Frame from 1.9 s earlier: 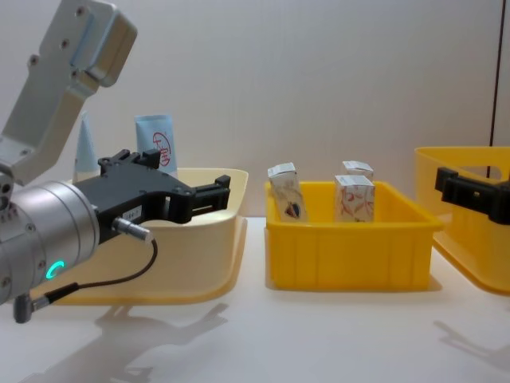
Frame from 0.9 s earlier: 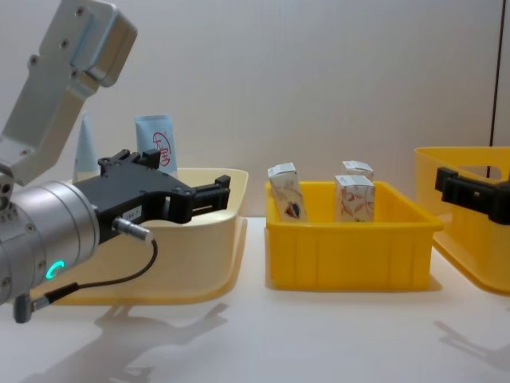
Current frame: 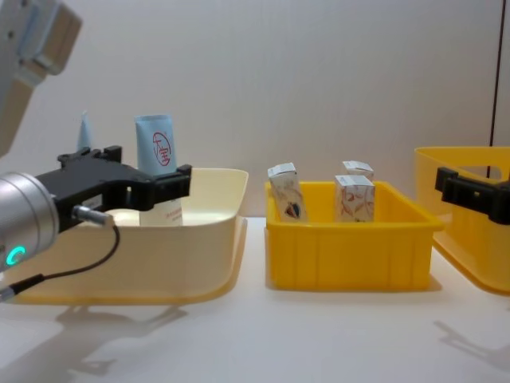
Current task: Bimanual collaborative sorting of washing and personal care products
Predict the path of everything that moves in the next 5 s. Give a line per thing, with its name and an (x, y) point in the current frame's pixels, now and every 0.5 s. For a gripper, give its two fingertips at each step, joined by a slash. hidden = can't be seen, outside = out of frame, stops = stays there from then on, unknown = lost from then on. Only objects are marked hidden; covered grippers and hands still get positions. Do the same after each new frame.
blue and white cleanser tube with red logo: (159, 185) (159, 185) (159, 185) (159, 185) (152, 184) (146, 166) (156, 119) (195, 83) (256, 83) (281, 89) (296, 95)
left gripper: (186, 180)/(115, 157) (176, 176)/(109, 163) (171, 172)/(107, 166) (177, 171)/(122, 167) (169, 170)/(140, 169) (160, 149)/(136, 149) (169, 98)/(146, 101) (206, 56)/(181, 64) (266, 51)/(239, 60) (292, 56)/(265, 64) (309, 62)/(282, 69)
right gripper: (442, 181)/(508, 170) (442, 181)/(508, 170) (442, 181)/(508, 170) (442, 181)/(508, 170) (442, 181)/(508, 170) (442, 181)/(508, 170) (442, 181)/(508, 170) (442, 181)/(508, 170) (442, 181)/(508, 170) (407, 169)/(477, 158) (363, 154)/(436, 144)

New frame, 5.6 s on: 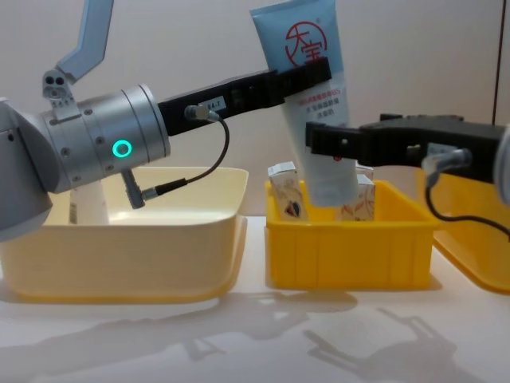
blue and white cleanser tube with red logo: (314, 101) (315, 101) (317, 119) (326, 210) (328, 211) (328, 206) (329, 195) (333, 191) (371, 176) (411, 134) (465, 66)
left gripper: (328, 69)/(303, 75) (329, 69)/(304, 75) (331, 68)/(305, 75) (335, 67)/(306, 73) (345, 65)/(300, 73) stops
right gripper: (311, 136)/(386, 126) (292, 152)/(370, 134) (281, 166)/(360, 143) (278, 172)/(363, 145) (277, 170)/(365, 145) (280, 164)/(366, 142) (283, 152)/(369, 134) (290, 146)/(373, 130) (329, 128)/(414, 116) (375, 84)/(464, 79) (432, 24)/(497, 23)

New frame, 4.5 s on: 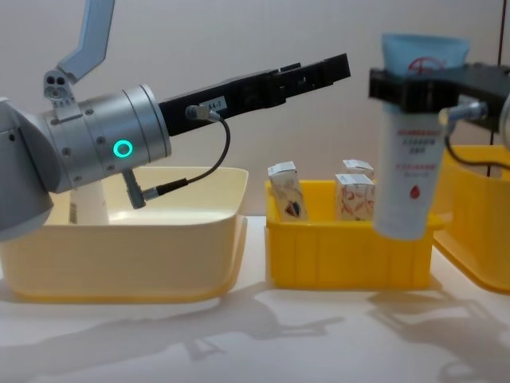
blue and white cleanser tube with red logo: (411, 134) (465, 66) (500, 27) hidden hidden hidden hidden hidden hidden hidden hidden
right gripper: (375, 84)/(464, 79) (432, 24)/(497, 23) outside outside outside outside (508, 109)/(508, 112) outside outside outside outside

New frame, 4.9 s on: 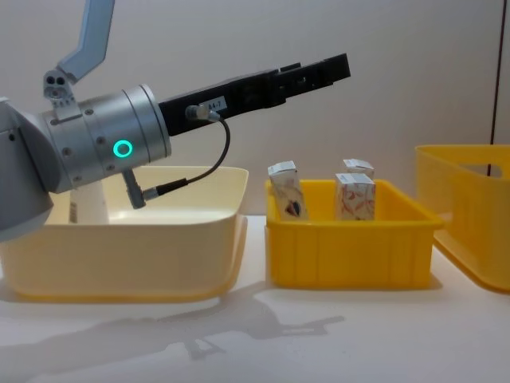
left gripper: (347, 65)/(297, 73) (347, 65)/(297, 73) (347, 65)/(297, 73) (347, 65)/(297, 73) (346, 70)/(296, 77) (322, 108)/(267, 106) (297, 145)/(238, 134) (275, 177)/(210, 157) (257, 182)/(190, 158) (239, 187)/(169, 160) (225, 191)/(153, 161)
right gripper: outside outside outside outside outside outside outside (455, 168)/(508, 161) (445, 170)/(506, 163) (436, 173)/(503, 164) (421, 173)/(492, 164)

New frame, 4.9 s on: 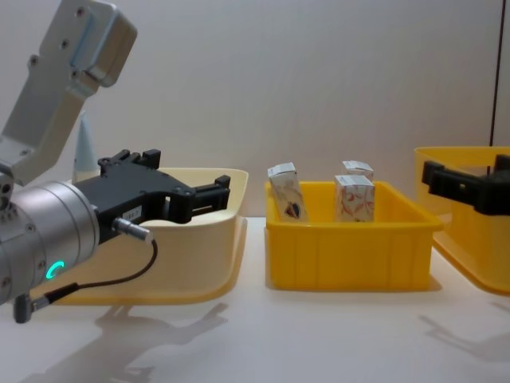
white soap box with pink pattern: (354, 215) (354, 215) (354, 215) (354, 215) (354, 215) (354, 215) (351, 216) (353, 200) (393, 138) (457, 79) (508, 71)
right gripper: (429, 175)/(500, 166) (391, 165)/(459, 159) (359, 164)/(424, 158) (335, 169)/(398, 165) (331, 184)/(396, 179) (324, 196)/(386, 192) (328, 200)/(371, 198) (335, 183)/(372, 183) (378, 119)/(415, 120) (447, 56)/(472, 61) (504, 48)/(508, 54)

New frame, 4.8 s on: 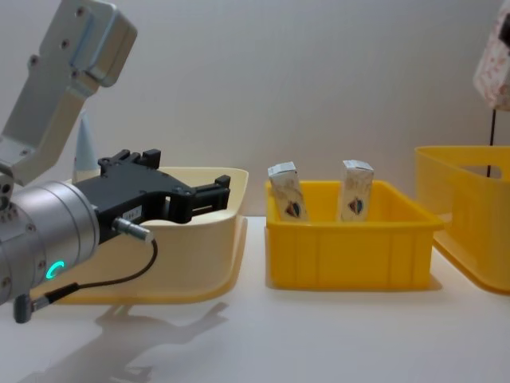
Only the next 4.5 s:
white soap box with pink pattern: (508, 53) (508, 98) (508, 143) (508, 169) (508, 178) hidden hidden hidden hidden hidden
right gripper: (504, 30)/(508, 37) (502, 73)/(508, 78) (500, 117)/(508, 119) (494, 143)/(508, 145) (486, 153)/(508, 154) (475, 148)/(508, 150) (472, 131)/(508, 133) (470, 113)/(508, 116) (460, 124)/(508, 124) (449, 157)/(508, 153)

